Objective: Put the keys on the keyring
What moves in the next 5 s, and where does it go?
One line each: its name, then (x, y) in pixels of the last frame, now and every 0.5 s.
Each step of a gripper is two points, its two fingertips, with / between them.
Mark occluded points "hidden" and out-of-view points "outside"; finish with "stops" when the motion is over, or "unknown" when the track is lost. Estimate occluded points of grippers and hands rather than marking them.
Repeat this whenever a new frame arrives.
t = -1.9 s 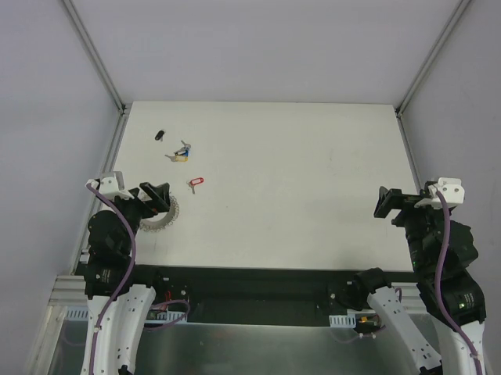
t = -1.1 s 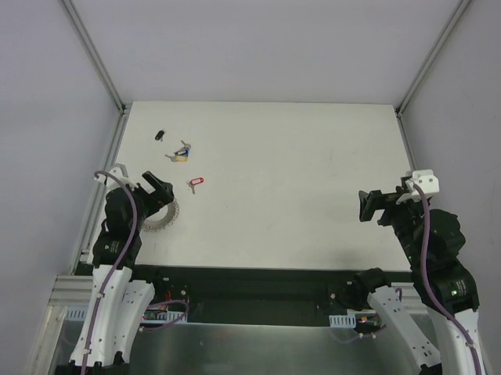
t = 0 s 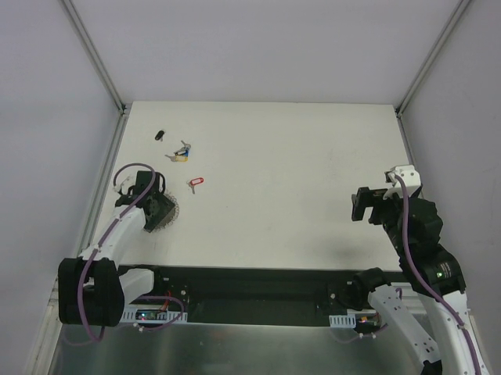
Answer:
metal disc with keyrings: (158, 212) (159, 211) (171, 215) (197, 214) (232, 204) (267, 195) (282, 191) stops
robot's left gripper: (155, 223)/(167, 210) (162, 223)/(166, 219) (168, 227)/(168, 227) (205, 232)/(205, 232) (267, 200)/(267, 200) (254, 190)/(278, 198) (188, 179)/(214, 179) (175, 185)/(191, 183) (182, 176)/(191, 177) (187, 179)/(193, 181) (192, 183)/(193, 184)
robot's right gripper: (354, 195)/(387, 191) (353, 195)/(386, 191) (348, 195)/(381, 191) (344, 197)/(376, 191) (346, 198)/(378, 192) (342, 199)/(373, 197) (327, 197)/(355, 198) (316, 192)/(342, 190) (312, 192)/(338, 185) stops

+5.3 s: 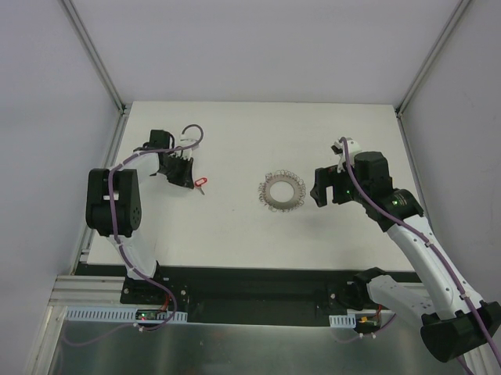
key with red tag: (200, 185) (227, 186) (243, 185) (252, 187) (254, 190) (256, 190) (255, 192) (259, 197) (261, 200) stops
robot's left gripper: (195, 185)/(195, 185) (225, 182)/(225, 182) (248, 181)/(248, 182) (250, 181)/(250, 182) (255, 185)/(255, 185) (258, 184)/(258, 185) (258, 187)/(258, 188) (258, 189)/(258, 191) (259, 184)/(260, 195) (265, 192)/(265, 198) (266, 194)/(266, 194)
robot's right gripper: (312, 192)/(337, 184) (293, 187)/(314, 174) (272, 193)/(282, 174) (265, 191)/(267, 183) (260, 188)/(260, 185) (258, 187)/(258, 186) (258, 188)/(258, 188) (261, 193)/(261, 193) (263, 195)/(263, 195) stops

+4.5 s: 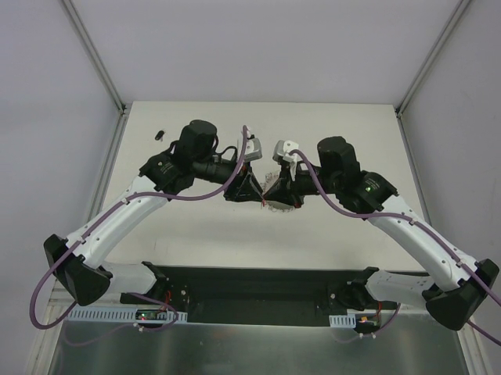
key with red tag: (263, 202) (264, 202) (263, 199) (262, 191) (261, 182) (263, 181) (265, 180) (266, 184) (286, 195) (318, 205) (336, 209)
robot's left gripper: (265, 191)/(265, 198) (266, 193)/(266, 194) (263, 191)/(264, 191) (255, 173)/(256, 174) (260, 172)/(260, 172) (263, 171)/(263, 172) (265, 170)/(265, 170) (266, 170)/(266, 171) (252, 157)/(262, 180) (205, 173)/(230, 185) (181, 181)/(209, 189)
robot's right gripper: (264, 196)/(264, 196) (264, 196)/(264, 196) (263, 197)/(265, 190) (273, 184)/(276, 176) (271, 175)/(274, 169) (269, 175)/(270, 170) (266, 173)/(266, 169) (266, 172)/(266, 172) (283, 184)/(283, 184) (329, 200)/(329, 200) (339, 201)/(339, 201)

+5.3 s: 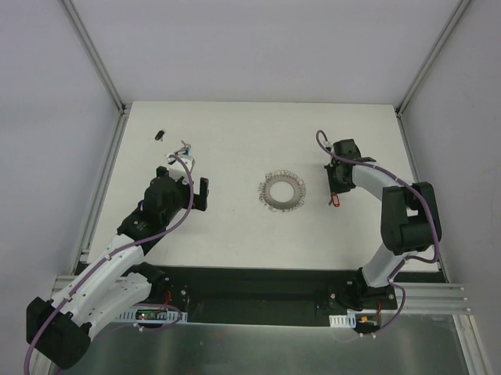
metal disc with keyrings: (282, 191) (282, 191) (282, 191) (279, 191) (272, 191) stops
robot's right gripper: (335, 192)/(335, 192) (332, 190)/(338, 190) (315, 180)/(330, 178) (294, 192)/(303, 193) (266, 210)/(273, 209) (266, 205)/(273, 202) (266, 208)/(269, 206) (266, 205)/(268, 205) (264, 205)/(269, 202) (268, 206)/(270, 205) (270, 196)/(270, 196)

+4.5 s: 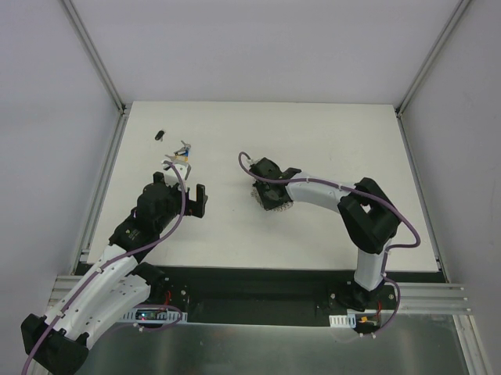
metal disc with keyrings: (273, 191) (270, 191) (266, 190) (263, 190) (262, 194) (255, 202) (251, 198) (247, 202) (244, 205) (252, 204) (261, 208)
robot's left gripper: (179, 186)/(207, 195) (185, 186)/(211, 197) (205, 161)/(228, 180) (229, 154)/(246, 176) (259, 172)/(266, 195) (258, 192)/(265, 211) (234, 186)/(249, 206) (220, 183)/(240, 200) (227, 179)/(240, 198) (240, 183)/(244, 195) (249, 185)/(250, 193)
robot's right gripper: (269, 206)/(270, 206) (270, 195)/(270, 195) (278, 175)/(278, 175) (275, 178)/(275, 178) (267, 183)/(267, 183) (260, 179)/(260, 179) (245, 181)/(245, 181) (253, 197)/(253, 197) (253, 191)/(253, 191) stops

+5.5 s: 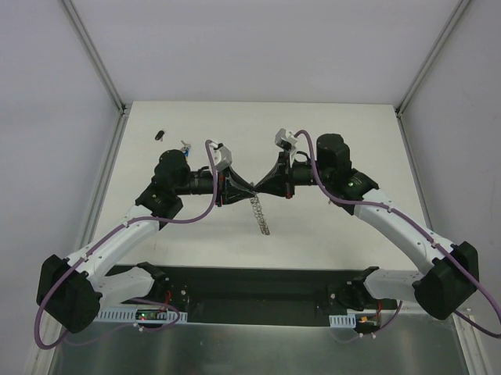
metal disc with keyrings: (259, 209) (259, 206) (257, 205) (254, 209) (252, 213) (248, 211) (250, 212) (252, 215) (250, 204) stops
robot's left gripper: (255, 189)/(256, 193) (256, 191)/(257, 192) (253, 193)/(253, 193) (250, 197)/(250, 198) (250, 199)/(251, 200) (248, 198)/(248, 199) (248, 198)/(248, 199) (248, 199)/(249, 200) (249, 191)/(249, 192) (250, 189)/(250, 190) (251, 187)/(251, 188)
robot's right gripper: (255, 188)/(255, 188) (255, 189)/(255, 189) (263, 185)/(269, 172) (262, 190)/(269, 180) (257, 189)/(263, 179) (261, 191)/(268, 180) (257, 200)/(262, 189) (251, 184)/(258, 174) (257, 190)/(262, 179) (254, 187)/(258, 177) (251, 188)/(254, 180)

